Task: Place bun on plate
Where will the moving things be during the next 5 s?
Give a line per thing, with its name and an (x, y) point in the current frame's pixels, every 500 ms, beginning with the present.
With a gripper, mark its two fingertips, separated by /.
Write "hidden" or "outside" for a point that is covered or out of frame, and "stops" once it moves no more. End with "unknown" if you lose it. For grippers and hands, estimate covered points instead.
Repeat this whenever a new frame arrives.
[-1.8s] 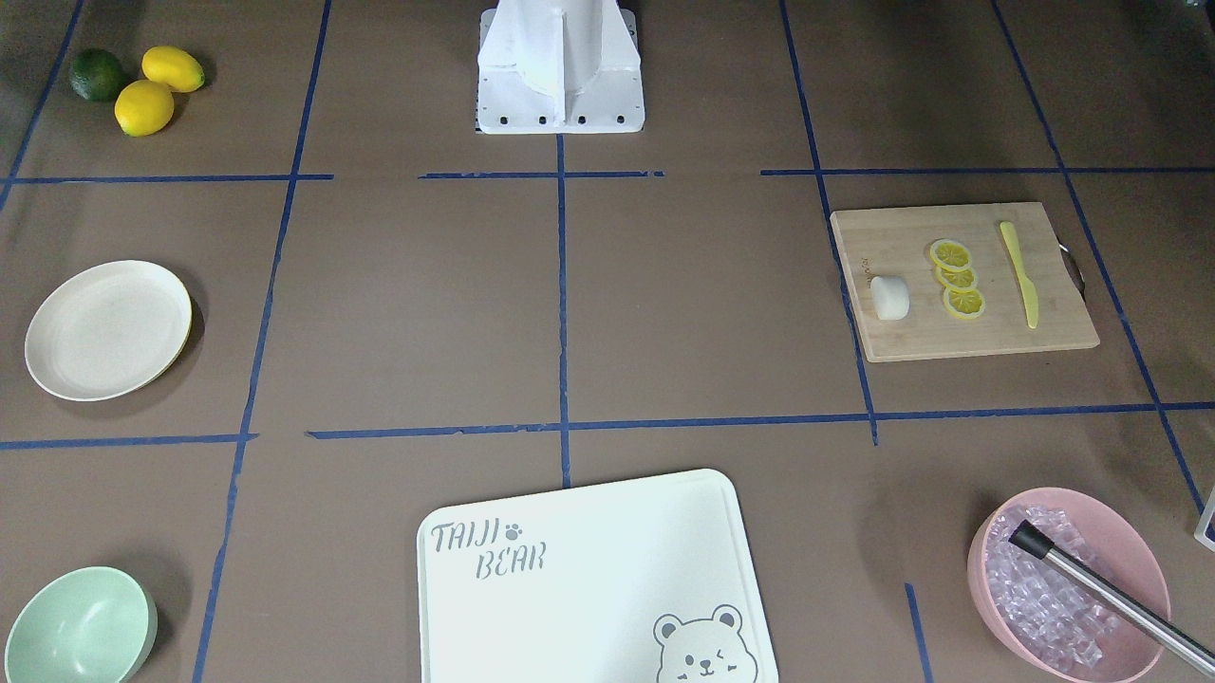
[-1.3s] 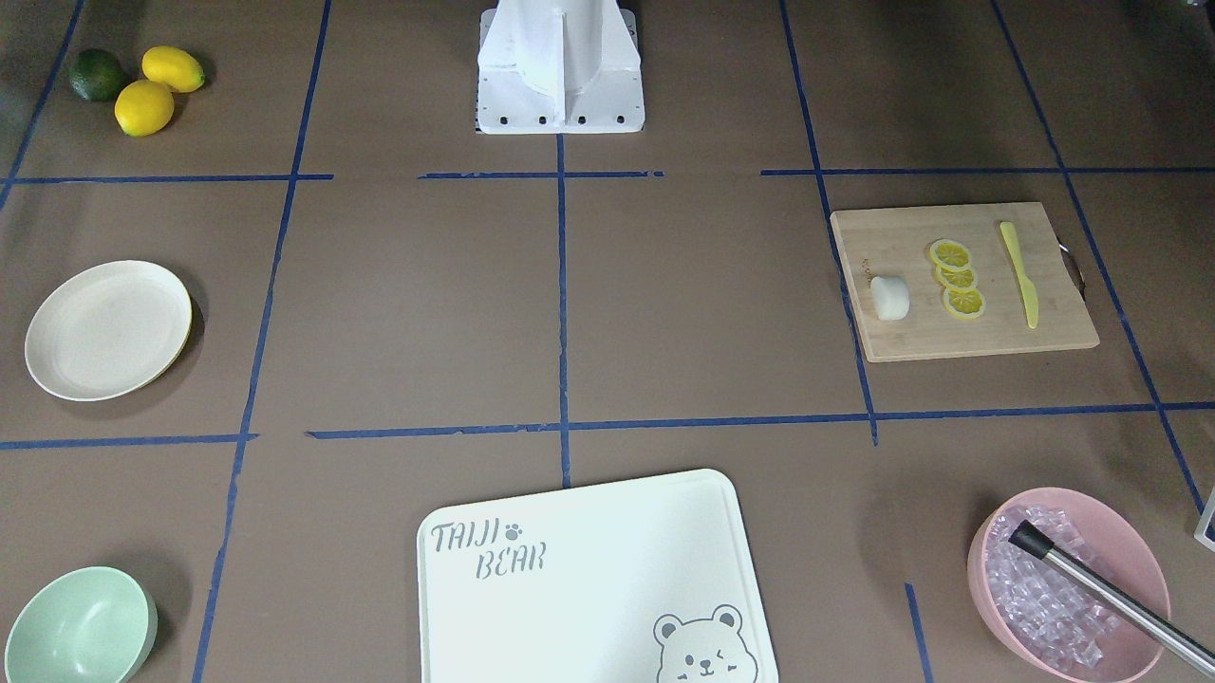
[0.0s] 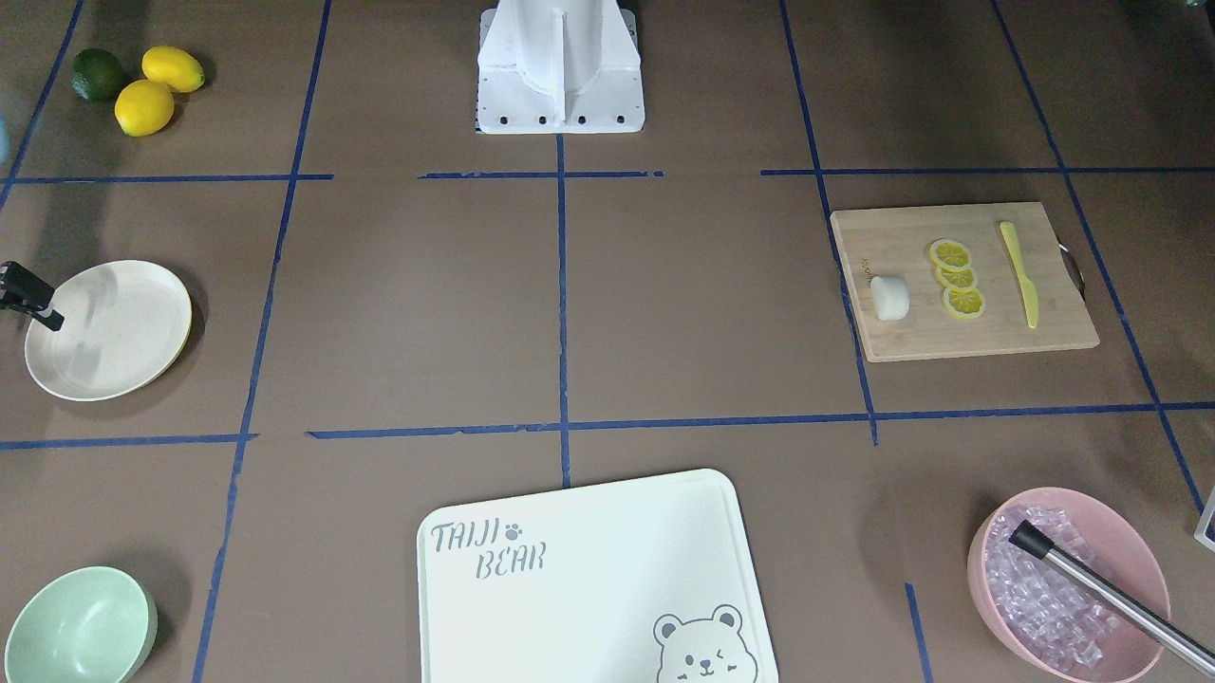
round white plate: (108, 330) (108, 330) (157, 337) (212, 344) (402, 348) (508, 329) (577, 304) stops
robot's right gripper: (59, 327)/outside (50, 334)/(21, 338) (58, 335)/(54, 335) (129, 361)/(126, 363) (329, 369)/(326, 370) (480, 338)/(477, 339) (509, 316)/(506, 317) (507, 320)/(477, 329) (382, 351)/(306, 363) (87, 365)/outside outside

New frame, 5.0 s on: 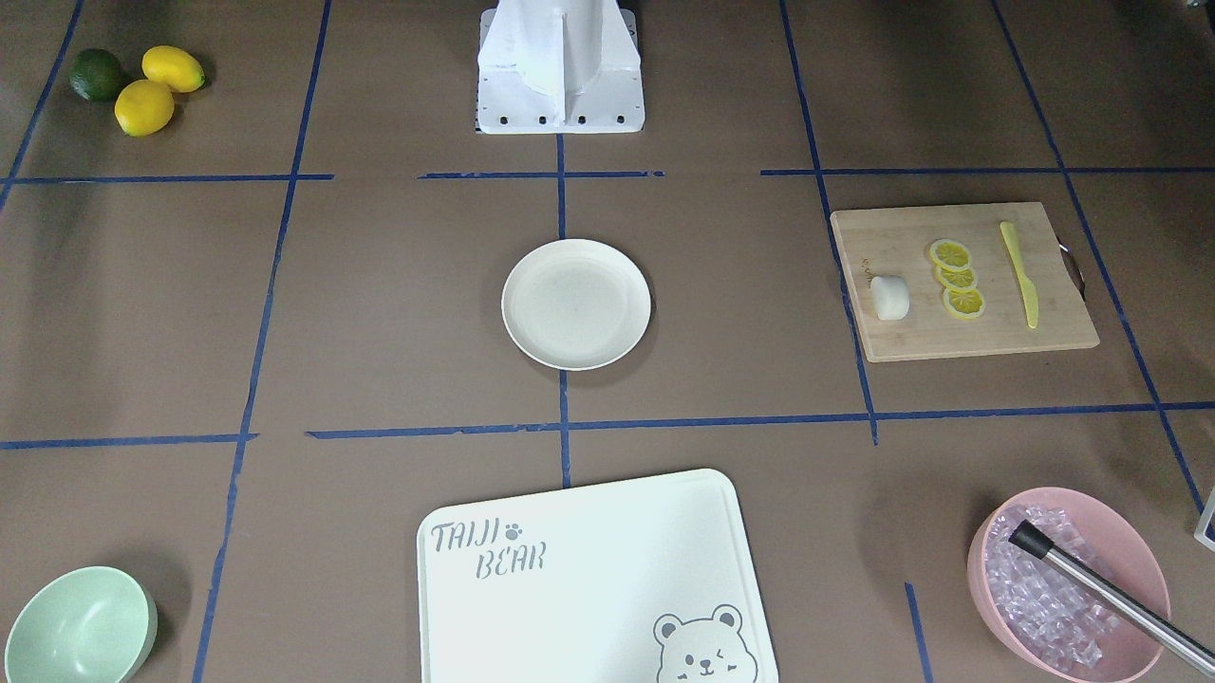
small white bun: (888, 298) (888, 298) (888, 298) (888, 298) (888, 298) (869, 300) (838, 303) (721, 302) (604, 300) (581, 300) (581, 300)
robot's left gripper: outside (1206, 285)/(1131, 270) (997, 285)/(930, 285) (936, 295)/(875, 295) (911, 294)/(855, 293) (888, 295)/(866, 294) (836, 296)/(820, 296) (668, 278)/(651, 281) (591, 289)/(569, 293) (604, 287)/(555, 297) (652, 271)/(586, 275)

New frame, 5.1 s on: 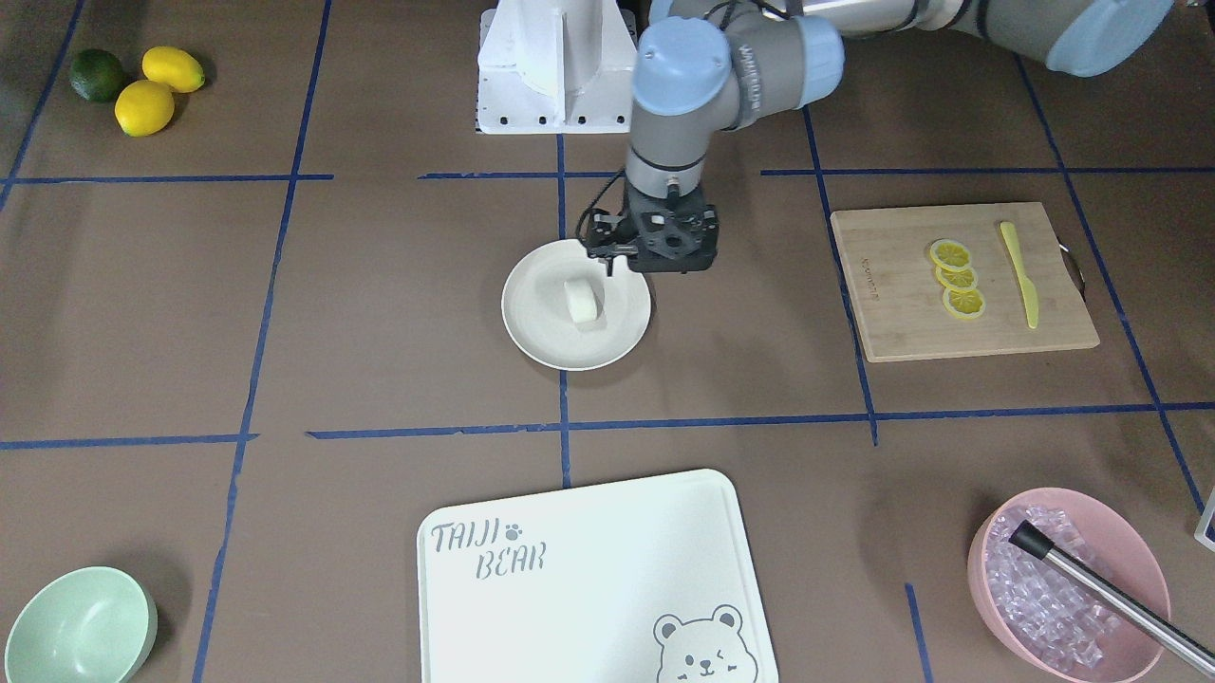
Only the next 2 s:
robot's left gripper: (682, 269)/(614, 271) (964, 296)/(888, 282) outside/(1192, 270) outside outside

